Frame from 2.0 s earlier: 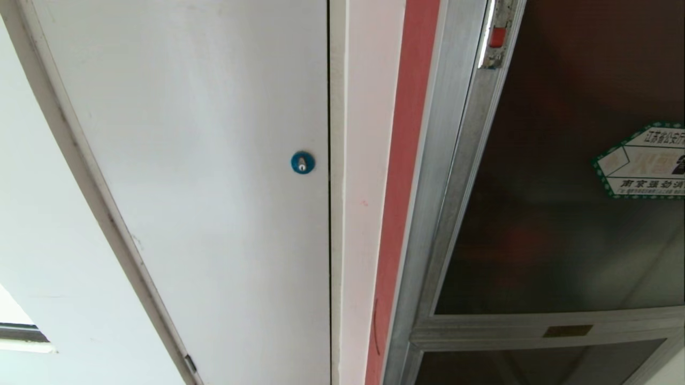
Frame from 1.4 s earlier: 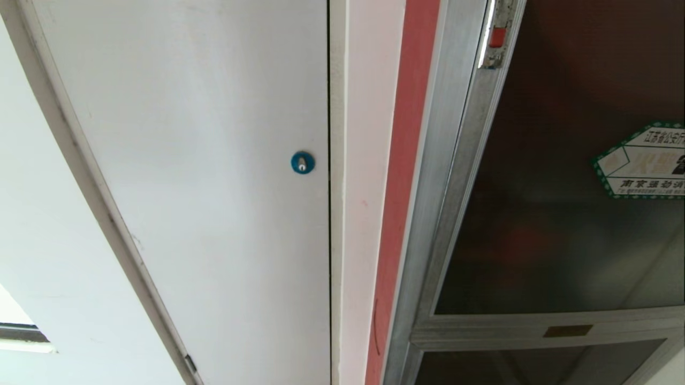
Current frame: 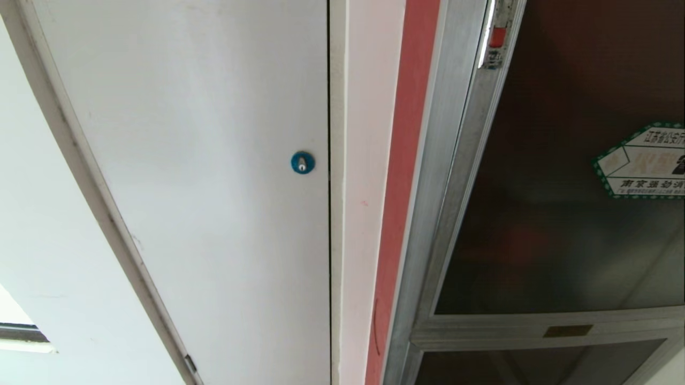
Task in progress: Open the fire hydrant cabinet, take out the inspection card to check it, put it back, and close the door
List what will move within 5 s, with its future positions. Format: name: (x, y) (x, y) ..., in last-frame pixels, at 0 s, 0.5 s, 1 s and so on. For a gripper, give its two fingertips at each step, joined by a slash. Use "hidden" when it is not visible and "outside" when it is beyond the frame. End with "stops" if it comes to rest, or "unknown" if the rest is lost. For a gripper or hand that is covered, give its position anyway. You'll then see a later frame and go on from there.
right gripper: outside (606, 95)/(601, 97) (544, 50)/(543, 52) (511, 21)/(512, 24) (499, 28)/(500, 31) (491, 31)/(492, 34) (489, 38)/(491, 40) (497, 47)/(499, 49) (520, 48)/(520, 51) (548, 68)/(548, 71) (544, 100)/(544, 104)

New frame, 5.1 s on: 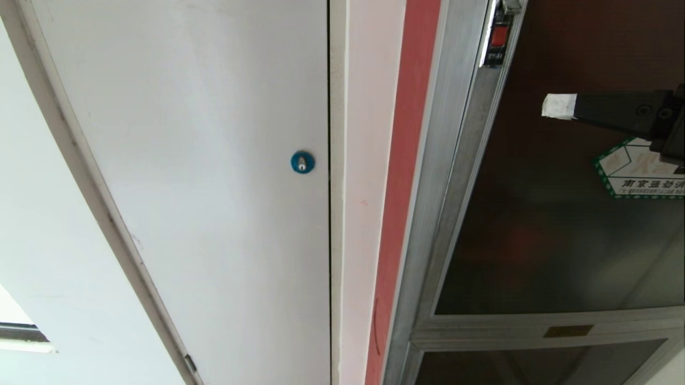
right gripper: (544, 105)/(544, 108) (506, 123)/(508, 124) (487, 109)/(491, 108) (488, 95)/(504, 90) (470, 79)/(525, 72) (474, 38)/(553, 36) (470, 21)/(557, 20) (462, 19)/(545, 14) (473, 16)/(531, 11) (484, 14)/(518, 8) (492, 12)/(509, 6)

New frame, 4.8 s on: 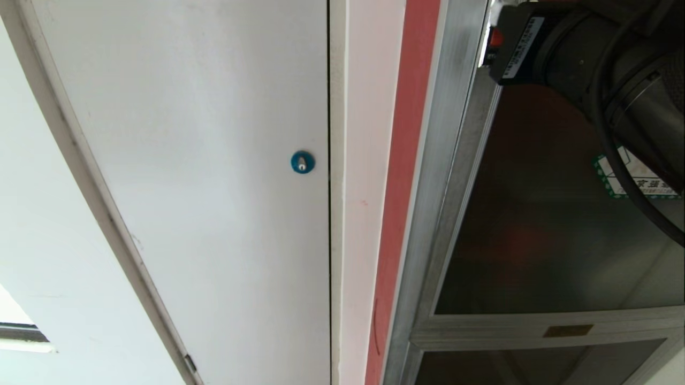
glass cabinet door with metal frame: (569, 171) (569, 171) (569, 171) (572, 175) (576, 180) (581, 186) (585, 190) (588, 193) (583, 188) stops
right gripper: (491, 13)/(510, 6) (492, 11)/(507, 5) (496, 10)/(511, 4) (506, 7)/(522, 2) (524, 5)/(539, 0) (550, 4)/(565, 0) (562, 4)/(577, 0) (571, 8)/(587, 2) (562, 36)/(613, 27) (554, 53)/(634, 45) (581, 67)/(671, 57)

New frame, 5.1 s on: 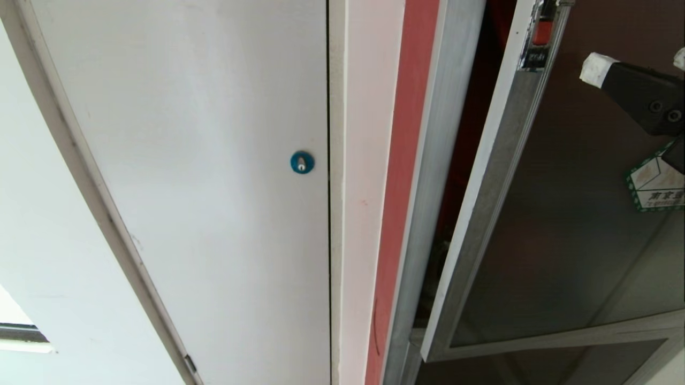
right gripper: (584, 68)/(676, 59) (625, 74)/(684, 68) outside outside outside outside outside outside outside outside outside

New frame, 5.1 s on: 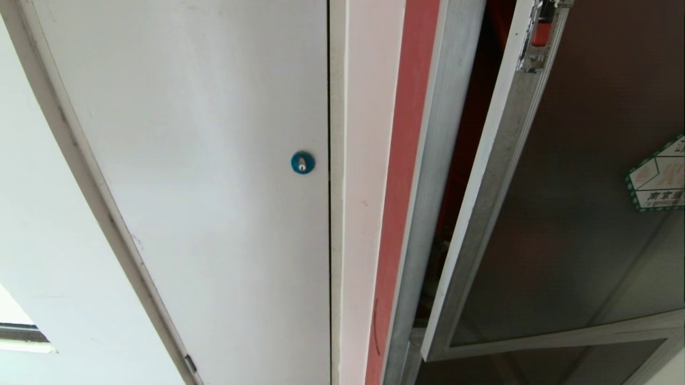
left gripper: outside outside outside outside (104, 381)/(101, 373) (113, 360)/(109, 352) (126, 318)/(122, 310) (185, 286)/(182, 280) (272, 252)/(270, 248) (339, 240)/(338, 237) (390, 243)/(388, 240)

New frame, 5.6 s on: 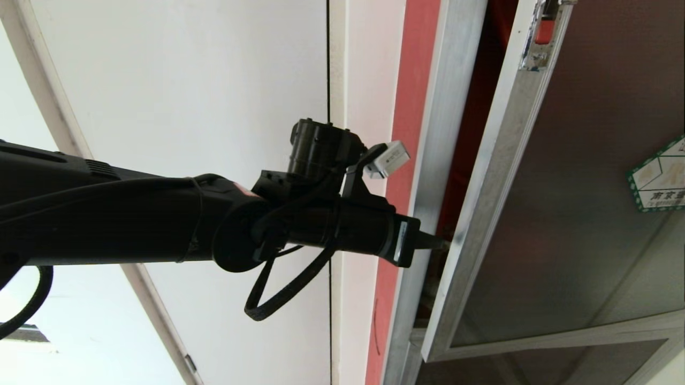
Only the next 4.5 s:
glass cabinet door with metal frame: (581, 187) (585, 192) (604, 224) (641, 306) hidden hidden hidden hidden hidden hidden
left gripper: (451, 247)/(449, 244) (463, 252)/(462, 249) (498, 286)/(498, 281) (573, 351)/(571, 348) outside outside (478, 325)/(477, 320) (408, 304)/(407, 300) (297, 278)/(296, 273) (204, 272)/(203, 268)

